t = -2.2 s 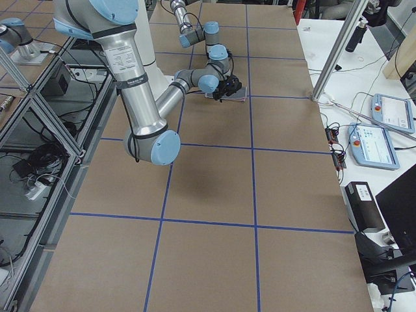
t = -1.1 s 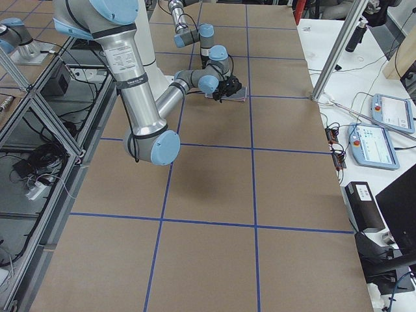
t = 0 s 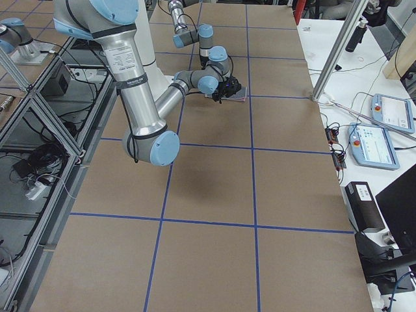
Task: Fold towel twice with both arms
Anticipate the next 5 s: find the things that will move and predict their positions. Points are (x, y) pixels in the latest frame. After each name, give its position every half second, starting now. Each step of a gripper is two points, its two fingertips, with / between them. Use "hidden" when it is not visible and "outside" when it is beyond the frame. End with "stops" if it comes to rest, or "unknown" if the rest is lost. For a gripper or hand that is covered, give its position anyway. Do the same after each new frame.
grey and pink towel: (226, 93) (228, 92) (230, 92) (232, 92) (235, 92) (239, 92) (241, 92) (243, 92) stops
robot's left gripper: (209, 85)/(209, 85) (209, 84)/(209, 85) (209, 83)/(209, 83) (217, 81)/(217, 81) (227, 83)/(227, 83) (239, 83)/(239, 83) (246, 87)/(246, 87) (254, 85)/(254, 85) (256, 79)/(264, 81) (255, 73)/(265, 74) (243, 61)/(252, 61)
robot's right gripper: (234, 94)/(221, 102) (234, 94)/(221, 103) (234, 96)/(221, 104) (233, 100)/(220, 109) (233, 105)/(221, 115) (233, 107)/(221, 117) (233, 108)/(220, 118) (233, 109)/(220, 118) (233, 109)/(221, 118) (236, 104)/(224, 114) (249, 96)/(237, 106)

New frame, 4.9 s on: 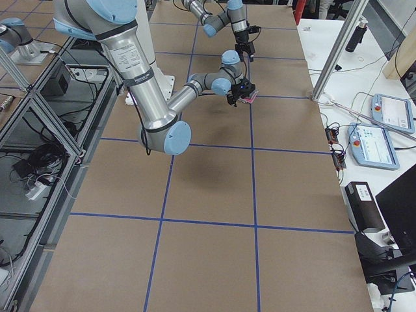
robot's right gripper: (246, 97)/(235, 106) (255, 94)/(243, 104) (255, 95)/(244, 104) (255, 94)/(247, 101) (256, 95)/(248, 101) (256, 95)/(249, 102) (256, 96)/(249, 103) (255, 98)/(250, 102) (252, 98)/(252, 98) (251, 98)/(250, 98) (251, 97)/(249, 99)

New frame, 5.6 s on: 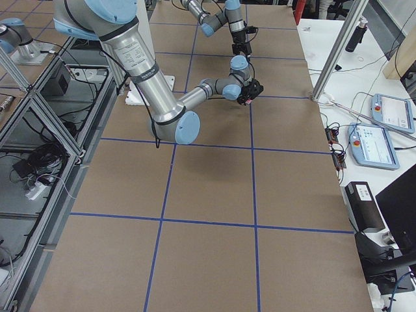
robot's left gripper: (240, 60)/(248, 61) (247, 69)/(256, 69) (246, 79)/(255, 80) (245, 84)/(254, 85) (245, 86)/(254, 88) (242, 84)/(250, 86) (239, 81)/(247, 83) (240, 79)/(248, 80) (240, 74)/(248, 76) (242, 78)/(251, 80) (243, 75)/(252, 78)
robot's right gripper: (256, 94)/(245, 103) (263, 103)/(252, 113) (268, 110)/(257, 122) (268, 112)/(256, 123) (267, 113)/(256, 124) (267, 113)/(256, 124) (267, 113)/(256, 124) (267, 112)/(255, 123) (260, 99)/(250, 110) (264, 99)/(254, 111) (270, 106)/(259, 118)

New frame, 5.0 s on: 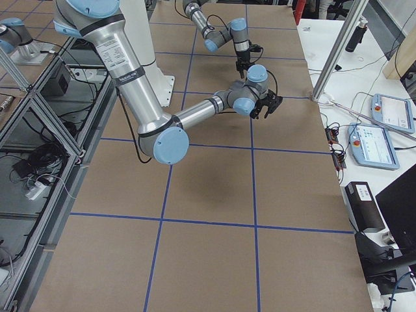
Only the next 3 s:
robot's left gripper: (243, 75)/(252, 77) (238, 56)/(244, 60) (242, 33)/(242, 41) (247, 16)/(244, 24) (245, 0)/(244, 6) outside/(241, 1) outside
robot's right gripper: (270, 107)/(260, 119) (278, 119)/(269, 134) (279, 140)/(277, 157) (275, 161)/(278, 180) (260, 179)/(264, 200) (248, 180)/(251, 201) (228, 183)/(228, 205)

